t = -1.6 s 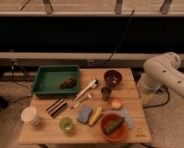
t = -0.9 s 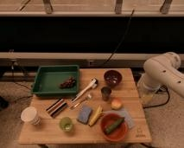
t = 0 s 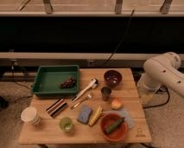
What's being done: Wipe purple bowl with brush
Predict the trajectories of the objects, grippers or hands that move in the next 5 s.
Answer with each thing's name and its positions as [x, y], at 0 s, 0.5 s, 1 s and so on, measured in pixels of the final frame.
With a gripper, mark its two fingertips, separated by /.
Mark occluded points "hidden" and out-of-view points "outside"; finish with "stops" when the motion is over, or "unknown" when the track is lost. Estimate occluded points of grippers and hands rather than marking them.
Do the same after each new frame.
robot's right gripper: [140, 105]/[136, 88] [140, 105]/[136, 88] [134, 99]/[129, 82] [117, 84]/[112, 69] [107, 80]/[101, 66] [100, 79]/[94, 67] [100, 79]/[94, 68] [100, 80]/[94, 70] [98, 83]/[91, 72] [95, 87]/[88, 77] [95, 89]/[86, 80]

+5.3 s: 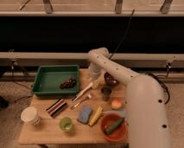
robot's right gripper: [94, 90]/[86, 80] [94, 90]/[86, 81] [93, 90]/[87, 83] [93, 88]/[90, 85] [96, 86]/[93, 82] [97, 86]/[93, 81] [97, 91]/[87, 80] [97, 92]/[87, 80] [97, 92]/[87, 80] stops

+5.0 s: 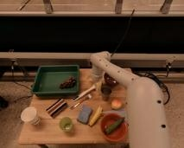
white dish brush with black bristles: [88, 91] [88, 91] [88, 88] [89, 85] [90, 82] [94, 79] [98, 77] [101, 79] [107, 79] [108, 75] [107, 73]
dark purple bowl: [113, 78] [113, 78] [113, 78] [113, 78] [113, 78] [113, 78] [113, 79] [114, 78] [118, 76] [122, 77] [122, 78]
robot's right gripper: [96, 93]/[87, 81] [95, 94]/[86, 83] [92, 92]/[88, 88] [91, 88]/[91, 87] [93, 81]/[92, 81] [98, 78]/[98, 77] [101, 78]/[101, 77] [103, 81]/[103, 80] [110, 81]/[109, 80] [110, 77]/[110, 76] [109, 75]/[109, 74]

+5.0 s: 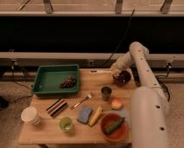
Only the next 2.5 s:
white dish brush with black bristles: [107, 73] [110, 76] [113, 75] [113, 74] [110, 73] [107, 73]
robot's right gripper: [109, 75]/[109, 74] [110, 79]/[110, 78] [116, 79]/[116, 78] [118, 75]/[118, 74] [112, 72]/[112, 71] [109, 74]/[108, 73]

